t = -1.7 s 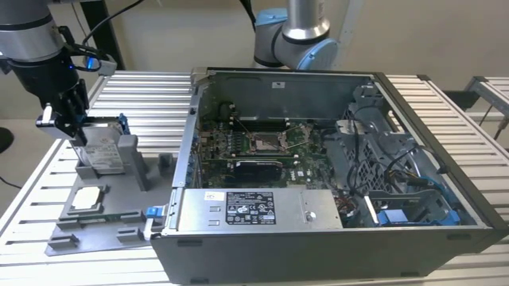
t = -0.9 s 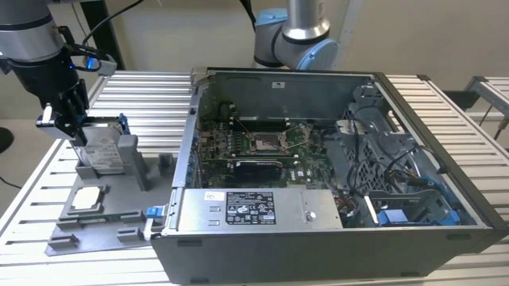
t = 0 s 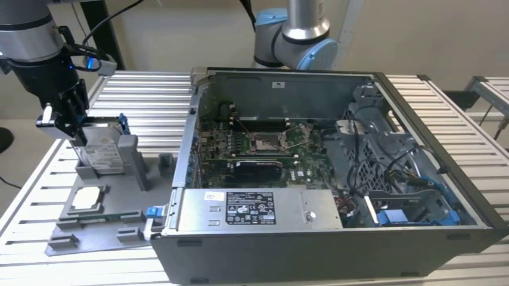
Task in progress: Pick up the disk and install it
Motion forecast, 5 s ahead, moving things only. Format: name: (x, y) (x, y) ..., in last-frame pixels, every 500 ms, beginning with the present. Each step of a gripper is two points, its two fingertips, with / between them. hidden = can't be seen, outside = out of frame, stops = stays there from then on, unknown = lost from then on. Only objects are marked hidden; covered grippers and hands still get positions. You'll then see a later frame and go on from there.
hard disk in blue caddy: (103, 145) (102, 145) (101, 143) (99, 140) (96, 134) (94, 129) (91, 124) (89, 117) (86, 110) (82, 102) (78, 92)
gripper: (82, 139)/(82, 139) (82, 139)/(82, 139) (81, 137)/(81, 137) (78, 133)/(78, 133) (75, 127)/(75, 127) (72, 122)/(72, 122) (71, 116)/(71, 116) (68, 110)/(68, 110) (63, 101)/(63, 101) (59, 93)/(59, 93) (53, 82)/(53, 82)

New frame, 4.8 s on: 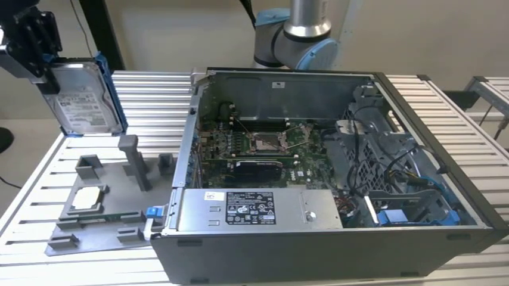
hard disk in blue caddy: (80, 97) (75, 84) (69, 72) (64, 59) (58, 46) (51, 34) (45, 21) (47, 21) (59, 21) (74, 22) (92, 22)
gripper: (55, 86)/(55, 86) (49, 74)/(49, 74) (42, 60)/(42, 60) (34, 46)/(34, 46) (26, 30)/(26, 30) (17, 13)/(17, 13) outside outside outside outside outside

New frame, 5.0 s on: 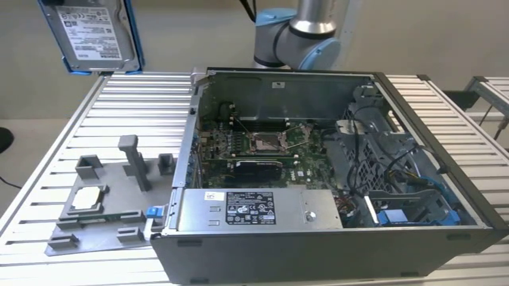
hard disk in blue caddy: (92, 22) (108, 23) (121, 23) (133, 23) (145, 23) (158, 24) (170, 24) (183, 25) (194, 25) (207, 25) (221, 25)
gripper: outside (79, 0)/(79, 0) (93, 1)/(93, 1) (105, 1)/(105, 1) (119, 2)/(119, 2) (133, 2)/(133, 2) (147, 3)/(147, 3) (160, 3)/(160, 3) (173, 4)/(173, 4) (187, 4)/(187, 4) (201, 5)/(201, 5)

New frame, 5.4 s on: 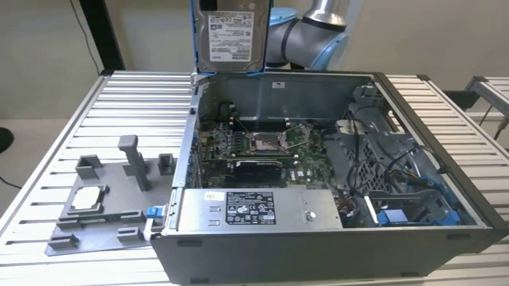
hard disk in blue caddy: (231, 25) (242, 28) (253, 30) (264, 34) (274, 37) (282, 42) (290, 46) (299, 51) (310, 56) (321, 61) (332, 67)
gripper: (212, 6)/(212, 6) (223, 7)/(223, 7) (234, 10)/(234, 10) (245, 13)/(245, 13) (255, 16)/(255, 16) (264, 20)/(264, 20) (271, 24)/(271, 24) (281, 28)/(281, 28) (291, 33)/(291, 33) (303, 37)/(303, 37) (314, 42)/(314, 42)

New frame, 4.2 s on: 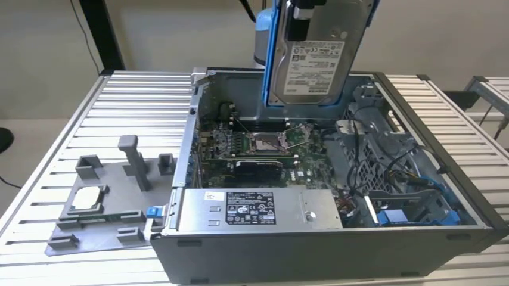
hard disk in blue caddy: (314, 58) (326, 63) (337, 69) (349, 74) (359, 79) (369, 86) (379, 93) (382, 93) (385, 94) (388, 95) (394, 97)
gripper: (296, 34)/(296, 34) (307, 39)/(307, 39) (319, 44)/(319, 44) (331, 49)/(331, 49) (343, 55)/(343, 55) (353, 60)/(353, 60) (363, 66)/(363, 66) (366, 66)/(366, 66) (366, 66)/(366, 66) (371, 67)/(371, 67) (378, 70)/(378, 70)

